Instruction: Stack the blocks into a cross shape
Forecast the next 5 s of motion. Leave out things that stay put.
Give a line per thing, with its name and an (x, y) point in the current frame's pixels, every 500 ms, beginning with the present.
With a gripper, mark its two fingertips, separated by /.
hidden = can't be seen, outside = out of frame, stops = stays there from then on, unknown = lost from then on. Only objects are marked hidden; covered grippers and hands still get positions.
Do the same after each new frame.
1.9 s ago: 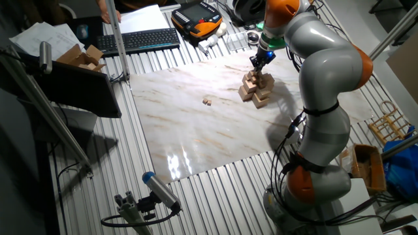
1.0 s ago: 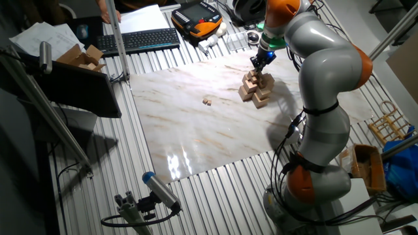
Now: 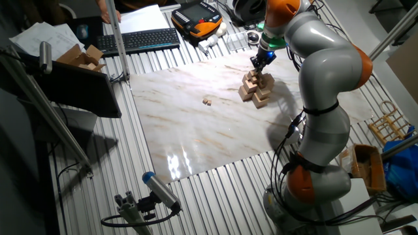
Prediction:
gripper: (255, 71)/(258, 71) (255, 72)/(258, 71) (255, 72)/(259, 71) (256, 72)/(259, 72) (256, 73)/(259, 72) (256, 73)/(259, 72) (255, 73)/(260, 72) (251, 71)/(256, 70) (244, 75)/(249, 75) (240, 79)/(246, 80) (241, 79)/(246, 80)

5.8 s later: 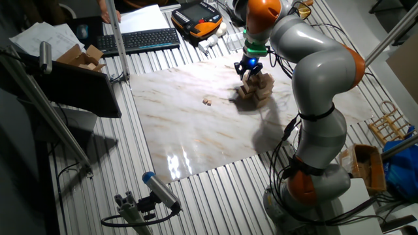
gripper: (241, 79)/(246, 80) (232, 83)/(237, 83) (221, 89)/(227, 89) (214, 91)/(219, 92) (213, 91)/(219, 92) (212, 91)/(221, 91) (208, 95)/(217, 95) (202, 98)/(211, 99) stops

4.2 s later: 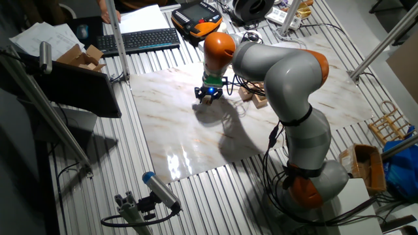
small wooden cube: (205, 101) (205, 101) (205, 101) (205, 101) (205, 101) (205, 101) (205, 101) (209, 97) (212, 94) (216, 90) (214, 91)
gripper: (201, 101)/(210, 102) (202, 100)/(211, 100) (202, 99)/(211, 100) (201, 98)/(210, 99) (200, 99)/(209, 99) (200, 100)/(209, 101) (201, 101)/(207, 101) (203, 99)/(208, 99) (211, 93)/(216, 93) (214, 91)/(219, 90) (211, 90)/(216, 89)

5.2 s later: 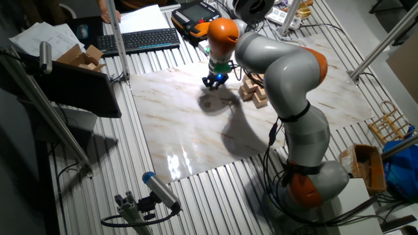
small wooden cube: (214, 91) (214, 91) (214, 91) (214, 91) (214, 91) (214, 91) (214, 91) (215, 90) (218, 89) (224, 87) (227, 86)
gripper: (210, 90)/(215, 89) (207, 90)/(215, 89) (207, 90)/(216, 89) (209, 90)/(217, 89) (210, 91)/(216, 91) (210, 91)/(217, 92) (210, 91)/(216, 92) (212, 91)/(215, 92) (215, 89)/(218, 90) (225, 85)/(228, 86) (229, 85)/(232, 87)

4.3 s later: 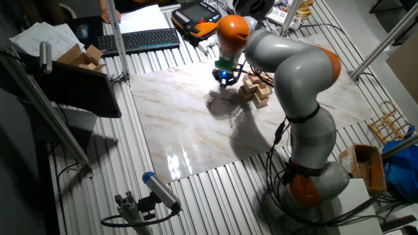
small wooden cube: (223, 87) (226, 86) (229, 86) (232, 86) (233, 85) (241, 79) (252, 71) (262, 67) (268, 67) stops
gripper: (221, 86)/(224, 87) (228, 85)/(232, 86) (229, 85)/(232, 87) (229, 85)/(232, 87) (229, 85)/(232, 87) (238, 78)/(241, 80) (249, 70)/(253, 71) (259, 67)/(263, 69) (267, 66)/(270, 68) (265, 67)/(268, 69) (265, 69)/(267, 71)

